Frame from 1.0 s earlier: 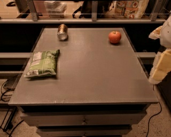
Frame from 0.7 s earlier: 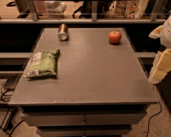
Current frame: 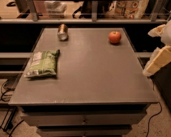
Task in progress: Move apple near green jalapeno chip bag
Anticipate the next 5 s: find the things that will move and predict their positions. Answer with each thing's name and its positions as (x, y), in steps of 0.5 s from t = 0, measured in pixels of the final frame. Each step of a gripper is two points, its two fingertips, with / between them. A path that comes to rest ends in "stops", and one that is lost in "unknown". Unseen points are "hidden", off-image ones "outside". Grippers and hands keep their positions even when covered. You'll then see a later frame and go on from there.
red apple: (115, 37) (115, 37) (115, 37) (115, 37) (115, 37) (115, 37) (115, 37) (115, 37) (115, 37) (115, 37) (111, 35)
robot gripper: (146, 73)/(149, 33) (139, 65)/(147, 30) (133, 62)/(144, 29) (125, 57)/(140, 28) (118, 51)/(136, 27) (115, 49)/(133, 28) (112, 48)/(130, 30) (106, 46)/(125, 31) (104, 44)/(122, 30) (106, 40)/(113, 33) (105, 37)/(107, 32)

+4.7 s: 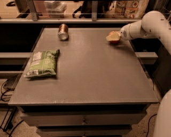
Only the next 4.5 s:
red apple: (114, 37) (110, 34) (107, 34) (104, 35) (95, 40) (86, 44) (82, 45) (76, 47) (67, 50) (61, 53)
robot gripper: (108, 39)/(110, 34) (104, 36)/(106, 31) (101, 36)/(103, 31) (98, 38)/(100, 33) (89, 42)/(92, 37) (81, 47)/(83, 40) (77, 48)/(79, 42) (71, 51)/(73, 44) (63, 55)/(64, 47) (57, 58)/(58, 50)

